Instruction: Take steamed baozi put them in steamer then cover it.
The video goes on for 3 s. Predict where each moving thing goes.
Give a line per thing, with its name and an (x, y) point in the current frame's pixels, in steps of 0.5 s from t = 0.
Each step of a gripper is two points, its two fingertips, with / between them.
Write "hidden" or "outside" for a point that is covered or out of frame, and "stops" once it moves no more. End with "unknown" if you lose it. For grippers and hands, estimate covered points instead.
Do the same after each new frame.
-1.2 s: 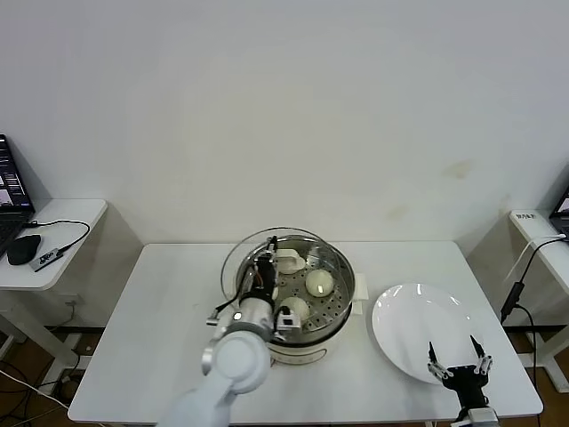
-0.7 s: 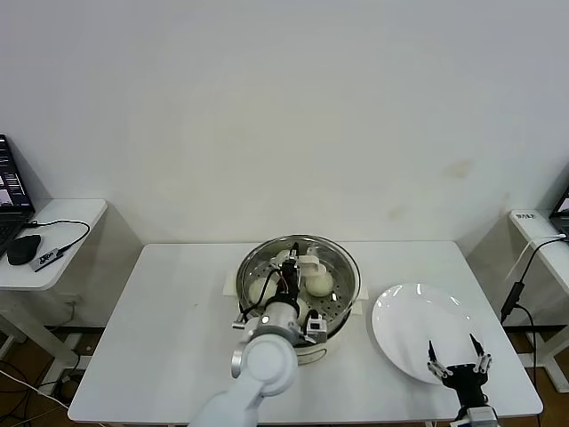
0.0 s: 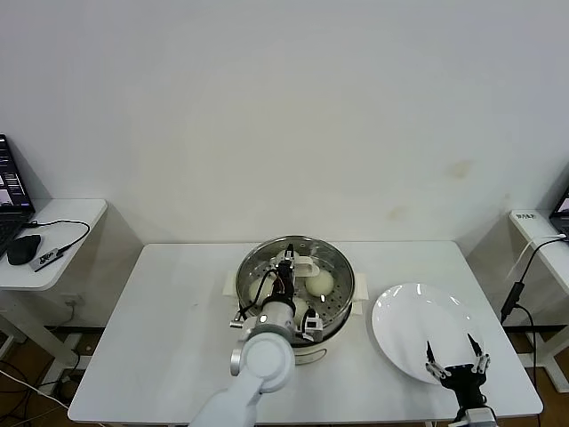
robot's left gripper: (293, 244)/(293, 247) (292, 245)/(293, 248) (291, 242)/(293, 258) (276, 252)/(287, 280) (187, 267)/(227, 285) (152, 325)/(194, 328) (143, 345)/(185, 345)
robot's right gripper: (467, 333)/(429, 339) (466, 332)/(427, 338) (463, 332)/(425, 338) (460, 333)/(422, 340) (450, 332)/(413, 340) (432, 336)/(395, 348) (423, 340)/(386, 351)

